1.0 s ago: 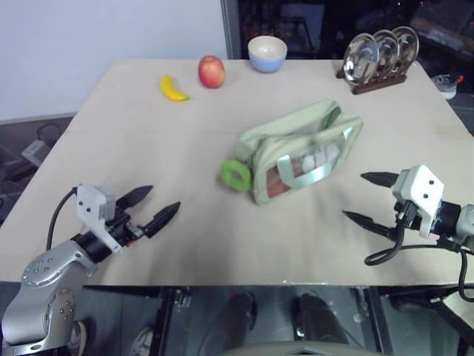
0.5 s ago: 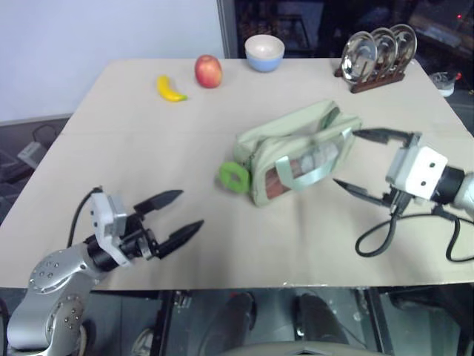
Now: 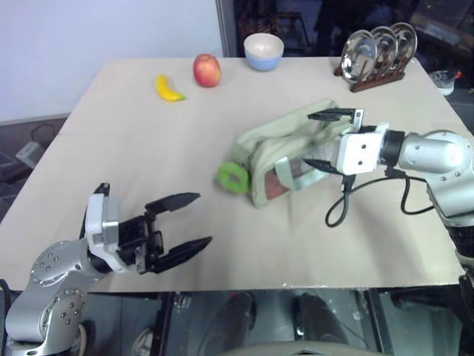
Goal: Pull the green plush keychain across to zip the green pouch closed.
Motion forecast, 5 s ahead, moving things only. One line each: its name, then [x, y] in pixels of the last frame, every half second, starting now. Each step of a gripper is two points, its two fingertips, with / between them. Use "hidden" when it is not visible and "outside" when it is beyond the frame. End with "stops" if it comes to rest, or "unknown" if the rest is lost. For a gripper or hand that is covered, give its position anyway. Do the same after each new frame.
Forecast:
green zippered pouch: [296, 152] [281, 139] [264, 127] [257, 135] [256, 135] [256, 135] [254, 135] stops
green plush keychain: [233, 178] [221, 151] [206, 120] [201, 132] [200, 132] [199, 132] [201, 118] [204, 100] [217, 87] [220, 96] [216, 97]
left gripper: [200, 194]/[213, 237] [186, 183]/[204, 219] [163, 157]/[189, 172] [160, 143]/[184, 143] [171, 134]/[184, 135] [181, 125]/[184, 126] [193, 117]/[196, 122] [203, 94]/[204, 103] [224, 82]/[221, 94] [207, 103]/[214, 118] [182, 133]/[195, 143]
right gripper: [307, 116]/[302, 160] [288, 119]/[288, 126] [264, 104]/[263, 110] [252, 117]/[252, 122] [252, 119]/[251, 124] [251, 120]/[250, 125] [249, 121]/[249, 126] [247, 121]/[247, 126] stops

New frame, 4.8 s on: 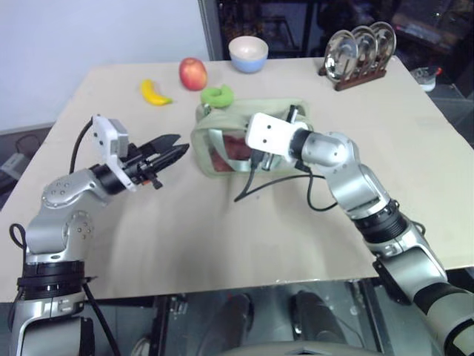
green zippered pouch: [252, 137] [251, 138] [252, 137] [252, 137] [252, 137] [252, 136] [247, 131] [239, 132] [236, 140] [233, 142] [230, 142]
green plush keychain: [217, 96] [216, 97] [217, 97] [218, 96] [217, 96] [216, 95] [217, 64] [302, 85] [315, 133] [311, 139] [306, 142]
left gripper: [181, 136]/[190, 145] [184, 128]/[202, 142] [195, 135]/[204, 141] [201, 139]/[204, 141] [201, 140]/[204, 143] [200, 142]/[203, 144] [196, 140]/[199, 142] [188, 141]/[191, 142] [186, 146]/[190, 146] [182, 146]/[185, 146] [179, 145]/[182, 145]
right gripper: [247, 124]/[246, 129] [247, 126]/[246, 131] [242, 97]/[238, 119] [231, 69]/[227, 100] [222, 85]/[220, 103] [213, 102]/[212, 105] [219, 70]/[218, 73] [299, 91]/[297, 94] [314, 135]/[311, 139] [310, 141]/[307, 145] [306, 142]/[302, 146]

